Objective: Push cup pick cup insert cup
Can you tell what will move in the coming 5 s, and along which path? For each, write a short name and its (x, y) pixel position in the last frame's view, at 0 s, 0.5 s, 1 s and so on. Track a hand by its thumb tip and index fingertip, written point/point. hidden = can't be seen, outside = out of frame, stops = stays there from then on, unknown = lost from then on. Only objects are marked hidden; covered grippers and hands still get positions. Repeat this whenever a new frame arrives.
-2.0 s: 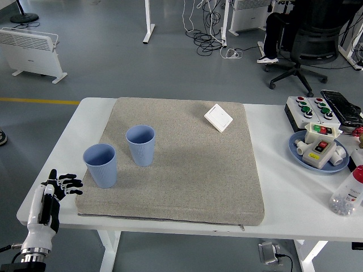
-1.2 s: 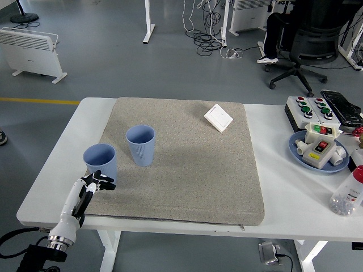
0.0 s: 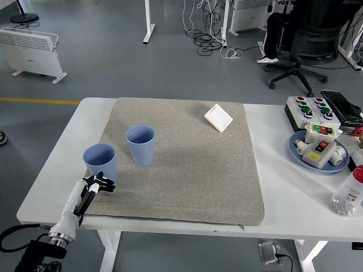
blue ribbed plastic cup: (101, 165) (102, 164) (102, 161) (103, 156) (104, 154) (105, 149) (105, 146) (106, 143) (107, 141) (107, 139) (107, 136)
white and black robot hand: (102, 172)/(114, 182) (103, 171)/(115, 182) (101, 167)/(112, 177) (103, 161)/(114, 172) (104, 159)/(115, 169) (106, 154)/(116, 164) (107, 149)/(117, 160) (108, 145)/(118, 157) (108, 142)/(118, 154) (108, 139)/(118, 150) (105, 136)/(115, 148)

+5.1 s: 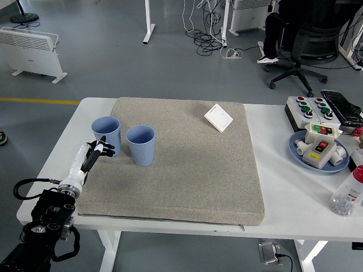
blue ribbed plastic cup: (141, 145) (141, 145) (141, 145) (141, 145) (141, 145) (141, 145) (141, 146) (138, 146) (141, 145) (142, 122) (111, 98)
white and black robot hand: (104, 136)/(115, 147) (109, 137)/(121, 148) (102, 114)/(115, 125) (116, 113)/(127, 107) (149, 139)/(155, 105) (152, 151)/(159, 114) (146, 153)/(157, 126) (142, 153)/(153, 129) (145, 152)/(156, 129) (146, 129)/(157, 105) (117, 104)/(125, 79)

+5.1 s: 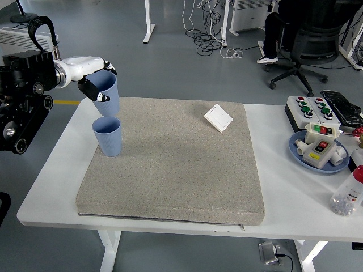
blue ribbed plastic cup: (104, 93) (101, 103) (103, 108) (104, 111) (105, 120) (107, 130) stops
white and black robot hand: (109, 99)/(117, 74) (107, 109)/(114, 85) (109, 114)/(117, 90) (110, 117)/(117, 93) (111, 119)/(116, 96) (115, 114)/(113, 91) (90, 70)/(90, 62) (42, 81)/(55, 82) (30, 117)/(49, 114) (44, 139)/(63, 134) (45, 139)/(65, 135)

